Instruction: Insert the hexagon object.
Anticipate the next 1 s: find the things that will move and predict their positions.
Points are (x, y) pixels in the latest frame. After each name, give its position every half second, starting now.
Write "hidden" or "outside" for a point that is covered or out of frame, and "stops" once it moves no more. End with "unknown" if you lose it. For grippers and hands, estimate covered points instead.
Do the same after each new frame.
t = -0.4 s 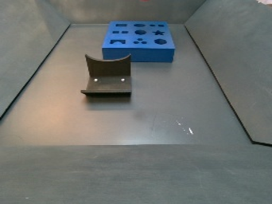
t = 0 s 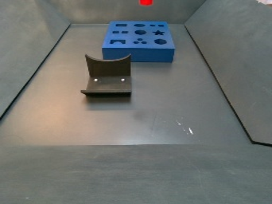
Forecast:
red hexagonal peg: (146, 2) (157, 14) (162, 20)

